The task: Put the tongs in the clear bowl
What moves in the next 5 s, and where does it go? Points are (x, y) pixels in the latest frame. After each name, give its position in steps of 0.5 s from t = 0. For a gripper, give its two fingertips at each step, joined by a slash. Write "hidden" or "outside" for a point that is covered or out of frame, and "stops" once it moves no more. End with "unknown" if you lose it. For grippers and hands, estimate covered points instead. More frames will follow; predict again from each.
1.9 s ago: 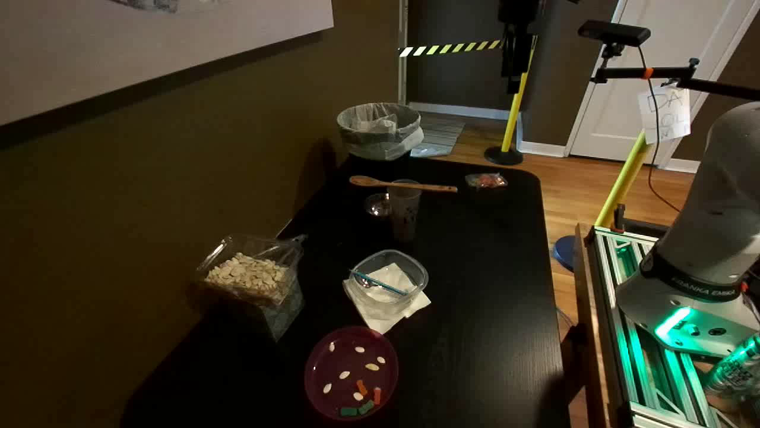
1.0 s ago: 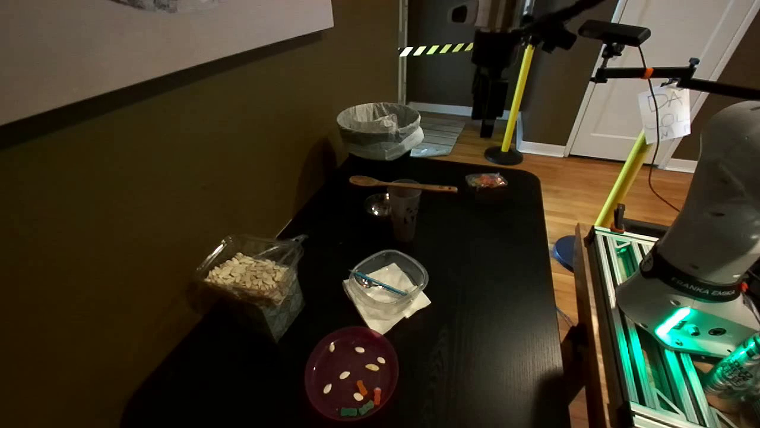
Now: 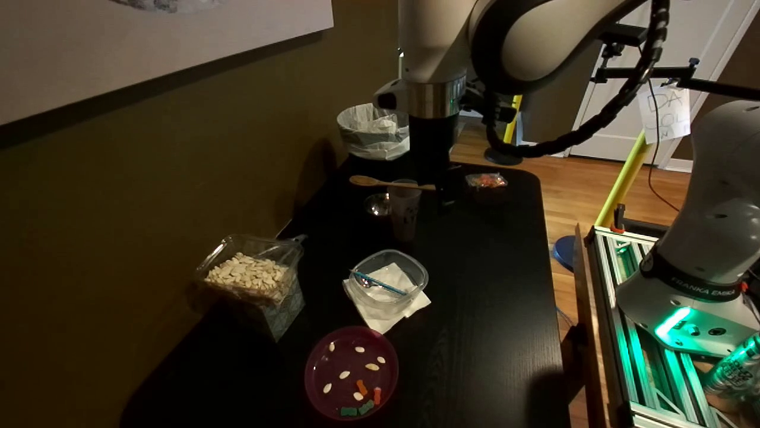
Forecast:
gripper: (424, 184)/(444, 210) (399, 180)/(423, 204) (337, 176)/(369, 192) (322, 189)/(355, 201) (312, 183)/(338, 197) (322, 216)/(341, 228) (306, 214)/(326, 227) (296, 235)/(318, 247) (286, 258)/(308, 271) (278, 254)/(299, 268) (281, 259)/(297, 271)

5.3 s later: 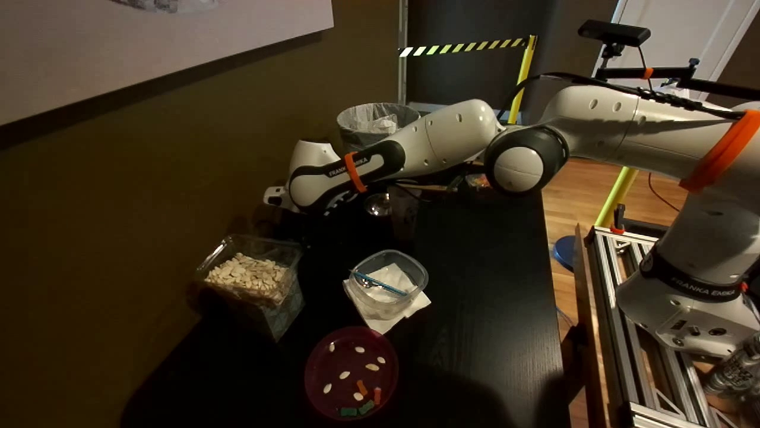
black tongs: (289, 254) (290, 249) (296, 240) (301, 233) (304, 229) (305, 231) (306, 232) (306, 231) (307, 231) (308, 227) (310, 220)
gripper: (283, 261)/(292, 268) (284, 260)/(287, 263) (293, 249)/(295, 252) (303, 239)/(305, 241) (306, 239)/(307, 241) (307, 236)/(307, 239) (307, 238)/(307, 241) (312, 236)/(312, 239) (311, 240)/(311, 243) (304, 232)/(304, 235) (311, 231)/(311, 235)

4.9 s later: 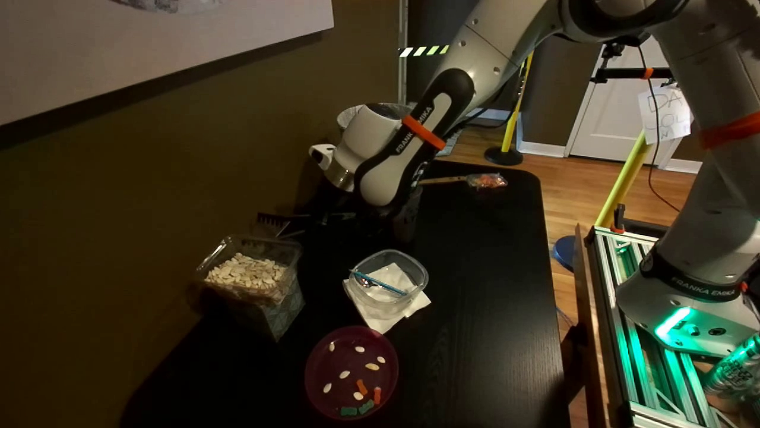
black tongs: (309, 220) (318, 222) (322, 222) (330, 225) (335, 229) (340, 234) (349, 239) (360, 238) (365, 239) (367, 245) (368, 252)
gripper: (309, 229)/(309, 233) (328, 228)/(328, 231) (332, 228)/(332, 232) (340, 226)/(340, 229) (351, 236)/(351, 240) (354, 238)/(355, 242) (364, 245)/(364, 249) (371, 248)/(372, 251) (373, 243)/(374, 247) (377, 254)/(378, 258) (390, 264)/(391, 268)

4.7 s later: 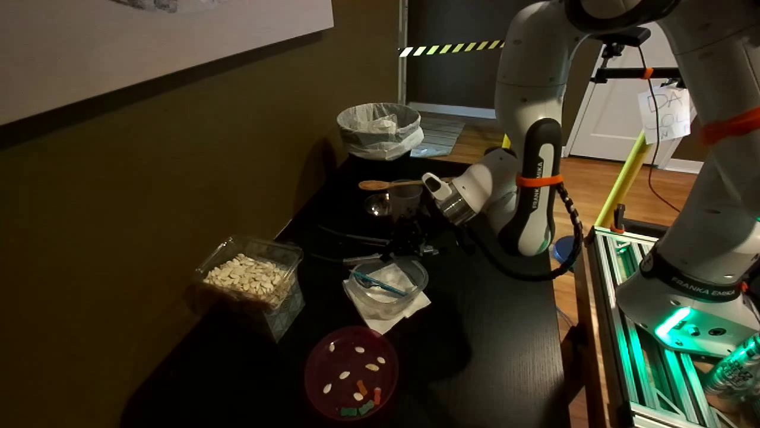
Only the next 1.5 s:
black tongs: (368, 247) (369, 254) (369, 261) (369, 265)
gripper: (381, 257)/(382, 261) (392, 269)/(394, 273) stops

